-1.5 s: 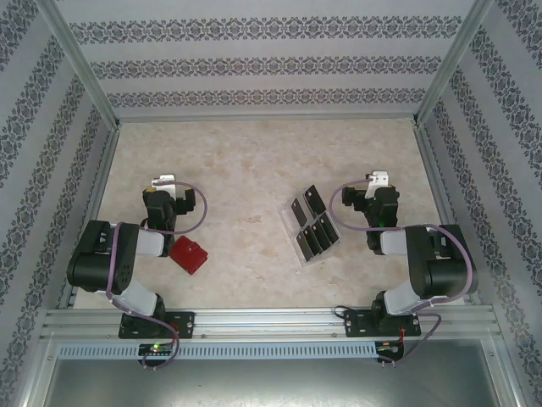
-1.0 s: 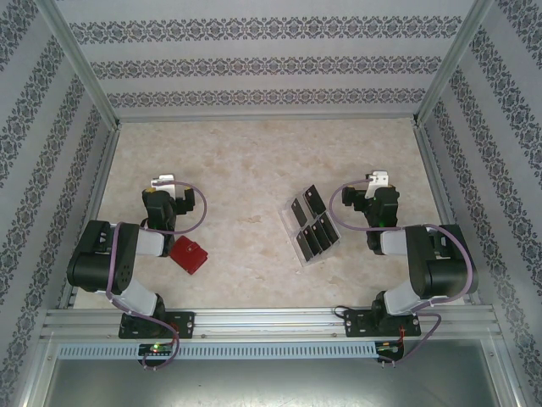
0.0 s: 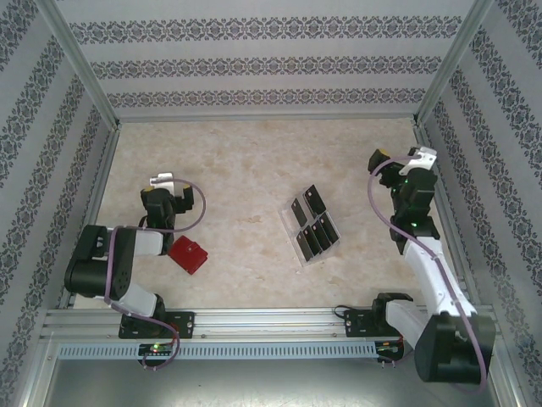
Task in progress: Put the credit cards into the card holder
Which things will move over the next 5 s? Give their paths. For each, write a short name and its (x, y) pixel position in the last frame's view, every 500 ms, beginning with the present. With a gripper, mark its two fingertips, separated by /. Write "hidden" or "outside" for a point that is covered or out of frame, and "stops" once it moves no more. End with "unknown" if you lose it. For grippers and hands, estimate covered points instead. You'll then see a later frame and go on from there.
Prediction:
red card holder: (188, 254) (188, 254) (188, 254) (188, 254) (204, 247) (212, 242) (212, 242) (212, 242) (212, 240) (214, 237) (233, 223)
robot's left gripper: (154, 189)/(183, 186) (140, 171)/(169, 156) (160, 247)/(185, 228) (173, 255)/(198, 237) (189, 257)/(215, 242) (217, 234)/(243, 219) (167, 226)/(186, 203) (164, 231)/(180, 207) (166, 227)/(182, 203) (168, 227)/(183, 202) (189, 223)/(208, 202)
robot's right gripper: (381, 151)/(411, 162) (316, 163)/(343, 163) (251, 219)/(275, 210) (252, 227)/(277, 217) (261, 229)/(286, 219) (267, 232)/(291, 223) (222, 232)/(234, 222) (210, 243)/(218, 234) (214, 237)/(222, 229) (220, 231)/(220, 231) (240, 219)/(240, 219)

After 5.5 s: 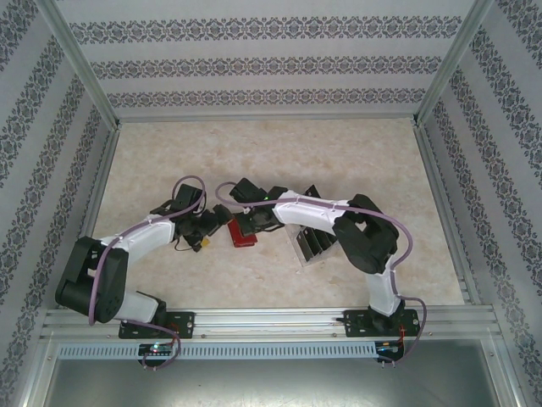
robot's left gripper: (209, 239)/(229, 220) (209, 242)/(231, 224) (207, 233)/(231, 216) (212, 228)/(235, 211) (209, 233)/(232, 216) (209, 241)/(232, 224) (228, 225)/(252, 210) (232, 224)/(256, 209) (207, 213)/(230, 196) (217, 226)/(238, 210) (224, 227)/(245, 211)
robot's right gripper: (248, 227)/(248, 227) (247, 220)/(247, 219) (251, 217)/(252, 217) (250, 212)/(250, 212) (255, 220)/(255, 220) (266, 219)/(266, 219) (261, 217)/(276, 217) (263, 227)/(276, 226) (266, 229)/(267, 229) (253, 235)/(254, 236) (258, 242)/(259, 243)

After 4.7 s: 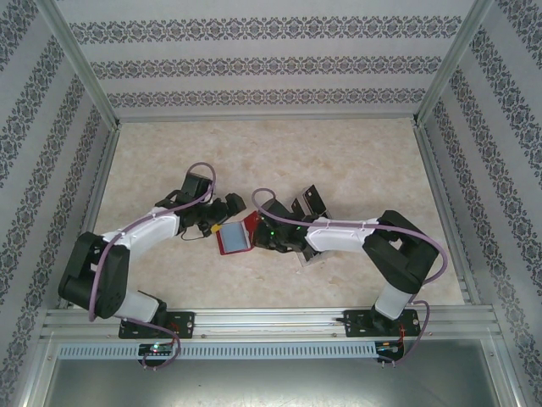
robot's left gripper: (222, 224)/(243, 209) (223, 225)/(244, 210) (222, 228)/(244, 213) (221, 234)/(244, 220) (234, 230)/(257, 216) (248, 220)/(271, 206) (255, 226)/(279, 213) (246, 226)/(270, 214) (241, 227)/(265, 214) (244, 207)/(268, 193) (213, 204)/(233, 185)
robot's right gripper: (256, 239)/(257, 239) (259, 243)/(259, 243) (259, 243)/(259, 244) (259, 243)/(260, 243) (258, 243)/(259, 243) (257, 243)/(271, 246) (263, 247)/(273, 248) (260, 240)/(261, 240) (254, 234)/(255, 234) (255, 227)/(256, 227) (238, 236)/(240, 236)

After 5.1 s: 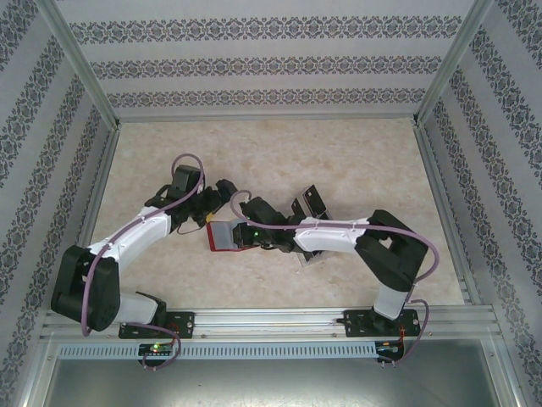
robot's left gripper: (215, 211)/(234, 193) (219, 227)/(237, 209) (216, 231)/(234, 213) (220, 208)/(239, 191) (216, 210)/(236, 193) (210, 217)/(231, 202) stops
robot's right gripper: (235, 236)/(237, 236) (242, 238)/(243, 238) (243, 237)/(244, 237) (242, 230)/(247, 230) (276, 226)/(292, 224) (302, 245)/(313, 243) (305, 247)/(313, 244) (305, 245)/(312, 242) stops

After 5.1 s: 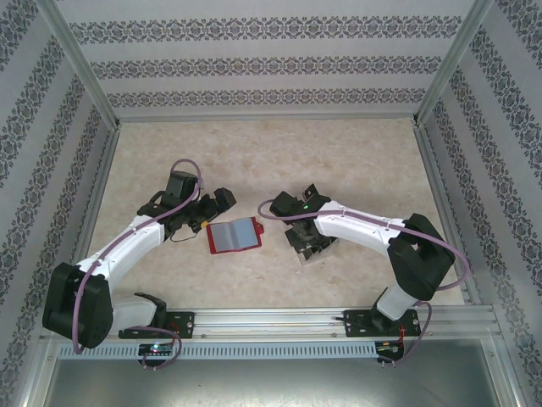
black credit card: (305, 246) (304, 245) (302, 241) (292, 237) (271, 234) (250, 230) (237, 229) (236, 232) (235, 236) stops
robot's left gripper: (211, 218)/(233, 202) (211, 218)/(233, 202) (211, 218)/(233, 202) (211, 219)/(232, 203) (202, 222)/(223, 204) (203, 224)/(223, 206) (203, 227)/(224, 209) (203, 229)/(224, 211) (197, 226)/(220, 210) (187, 235)/(211, 226) (190, 244)/(207, 238)
robot's right gripper: (304, 243)/(309, 241) (306, 243)/(307, 242) (304, 243)/(305, 242) (292, 229)/(293, 229) (251, 217)/(251, 217) (238, 220)/(239, 220) (243, 230)/(243, 230) (240, 233)/(241, 233) stops

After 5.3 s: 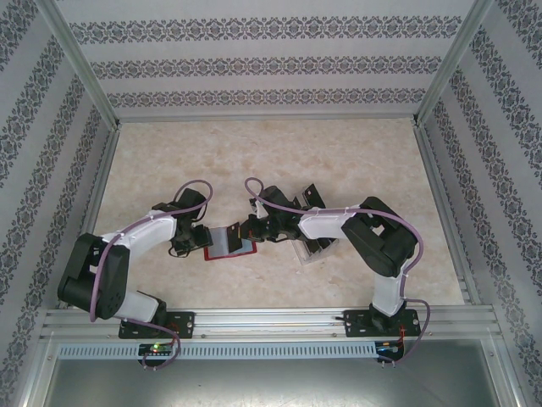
robot's left gripper: (190, 249)/(206, 245) (191, 250)/(206, 245) (191, 250)/(206, 245) (190, 250)/(206, 245) (190, 250)/(205, 245) (190, 250)/(206, 245) (190, 250)/(205, 245) (191, 242)/(208, 238) (195, 238)/(214, 233) (194, 245)/(213, 242) (194, 245)/(213, 242)

